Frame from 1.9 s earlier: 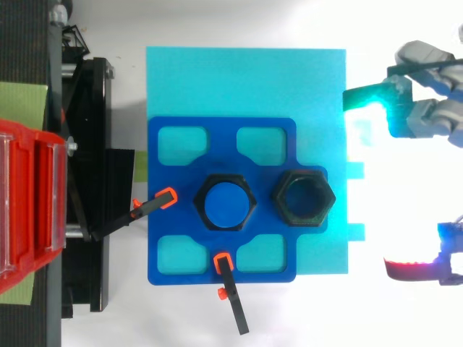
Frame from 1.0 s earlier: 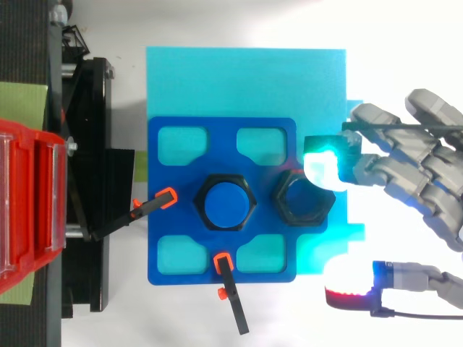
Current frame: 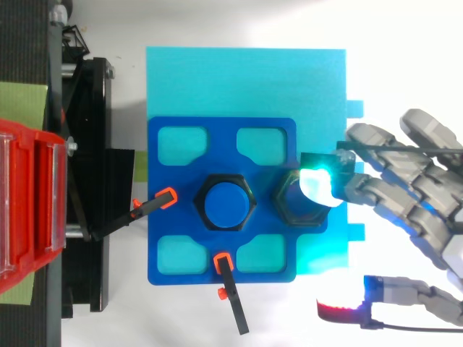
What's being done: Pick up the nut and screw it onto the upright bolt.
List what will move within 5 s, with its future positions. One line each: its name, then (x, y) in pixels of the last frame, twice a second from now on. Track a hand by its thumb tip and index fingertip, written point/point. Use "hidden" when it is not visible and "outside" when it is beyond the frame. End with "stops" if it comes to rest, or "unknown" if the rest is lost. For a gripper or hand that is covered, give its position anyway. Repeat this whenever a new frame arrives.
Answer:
black hex nut: (304, 198) (304, 198) (304, 198) (304, 198) (304, 199) (306, 201) (307, 202) (307, 203) (306, 208) (309, 223) (312, 234)
five-fingered robot hand: (320, 288)/(305, 191) (312, 267)/(300, 170) (305, 258)/(296, 161) (303, 255)/(295, 158) (299, 255)/(293, 160) (295, 256)/(289, 162) (295, 252)/(289, 161) (295, 250)/(291, 164) (294, 254)/(291, 171) (300, 272)/(291, 185) (307, 291)/(287, 192)

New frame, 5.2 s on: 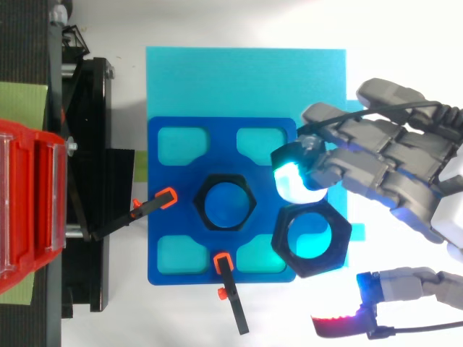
black hex nut: (311, 238) (284, 238) (257, 238) (241, 223) (234, 204) (229, 203) (228, 205) stops
five-fingered robot hand: (307, 299)/(284, 194) (288, 299)/(250, 195) (269, 298)/(217, 196) (257, 280)/(199, 183) (249, 257)/(192, 165) (245, 254)/(190, 165) (244, 256)/(188, 169) stops

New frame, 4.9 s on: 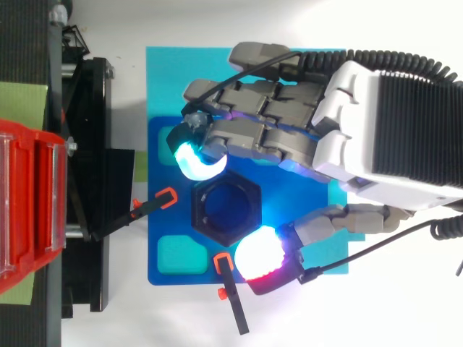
five-fingered robot hand: (242, 257)/(187, 172) (242, 257)/(188, 171) (242, 254)/(190, 168) (239, 255)/(192, 169) (238, 255)/(190, 170) (238, 254)/(186, 170) (238, 255)/(180, 171) (238, 264)/(167, 174) (239, 272)/(154, 177) (239, 294)/(149, 194) (239, 322)/(157, 223)

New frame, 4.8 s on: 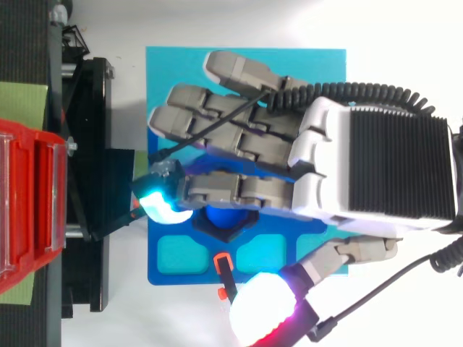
five-fingered robot hand: (239, 318)/(153, 218) (238, 329)/(161, 230) (241, 318)/(163, 224) (249, 286)/(174, 198) (255, 262)/(185, 179) (257, 250)/(196, 172) (257, 245)/(197, 167) (254, 249)/(177, 159) (251, 253)/(156, 152) (243, 303)/(141, 197) (245, 337)/(147, 238)

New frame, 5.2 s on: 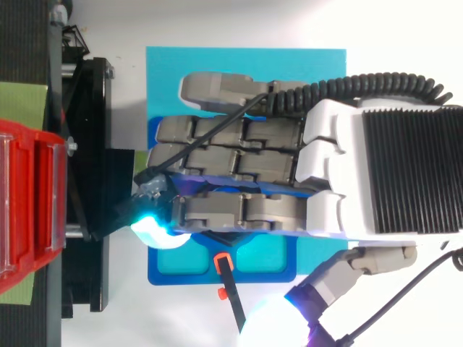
five-fingered robot hand: (250, 338)/(154, 244) (238, 322)/(151, 233) (234, 302)/(160, 220) (236, 281)/(176, 205) (237, 242)/(204, 180) (236, 207)/(208, 135) (211, 253)/(105, 157) (210, 268)/(122, 182) (209, 281)/(139, 203) (214, 282)/(158, 207) (218, 267)/(175, 198)

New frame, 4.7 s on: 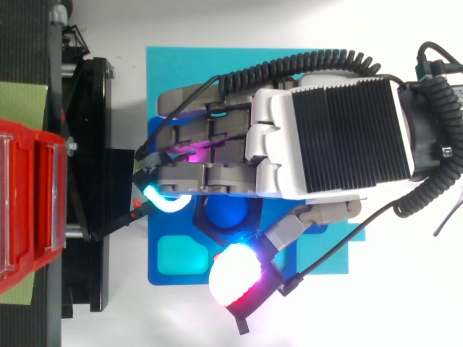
five-fingered robot hand: (216, 282)/(166, 208) (219, 257)/(181, 191) (225, 232)/(199, 174) (235, 211)/(200, 152) (234, 218)/(162, 148) (231, 247)/(151, 172) (229, 260)/(165, 187) (227, 263)/(177, 195) (228, 249)/(186, 188) (229, 237)/(194, 175) (232, 225)/(201, 162)

